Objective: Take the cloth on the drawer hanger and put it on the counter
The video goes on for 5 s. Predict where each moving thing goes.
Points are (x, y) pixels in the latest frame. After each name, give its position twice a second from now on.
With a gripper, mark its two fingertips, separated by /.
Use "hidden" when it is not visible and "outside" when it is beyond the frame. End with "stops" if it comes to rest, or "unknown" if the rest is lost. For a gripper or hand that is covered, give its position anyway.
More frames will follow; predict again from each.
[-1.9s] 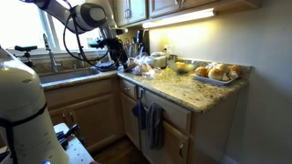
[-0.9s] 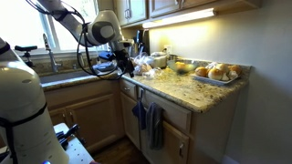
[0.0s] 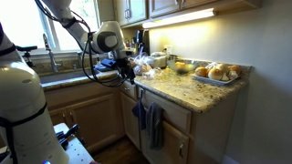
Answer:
gripper: (133, 83)/(126, 80) (133, 87)/(124, 84) (133, 92)/(124, 90) (135, 96)/(126, 93) (137, 97)/(128, 94) (138, 102)/(130, 98) (141, 102)/(133, 99) (139, 104)/(131, 100) stops

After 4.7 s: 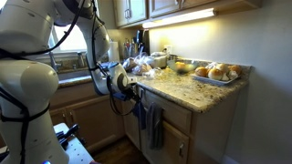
dark blue cloth pot holder: (140, 114) (140, 114) (140, 114) (140, 114) (140, 114) (139, 115) (138, 116) (137, 116) (134, 113) (132, 110) (132, 108)
gripper: (138, 102)/(130, 99) (139, 101)/(132, 98) (140, 102)/(132, 99) (140, 103)/(133, 100) (143, 106)/(136, 103) (144, 107)/(139, 105) (142, 107)/(140, 106) (139, 106)/(139, 106) (136, 100)/(135, 100) (134, 100)/(133, 100) (135, 97)/(134, 97)

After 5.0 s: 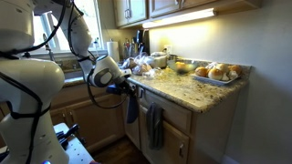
dark blue cloth pot holder: (132, 108) (139, 105) (146, 100) (149, 92) (152, 85) (158, 80) (160, 81) (161, 82) (162, 83) (167, 82) (167, 82)
gripper: (135, 97)/(134, 97) (141, 94)/(140, 94) (149, 87)/(148, 87) (153, 82)/(152, 82) (159, 73)/(157, 73) (164, 67)/(163, 67) (164, 67)/(163, 67) (163, 72)/(161, 72) (168, 74)/(162, 75) (168, 69)/(158, 72) (165, 66)/(154, 69)

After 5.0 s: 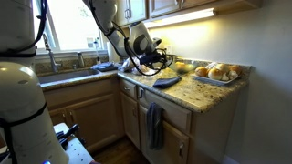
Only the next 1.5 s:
gripper: (165, 66)/(154, 69) (161, 62)/(151, 65) (157, 55)/(147, 60) (156, 55)/(145, 60)

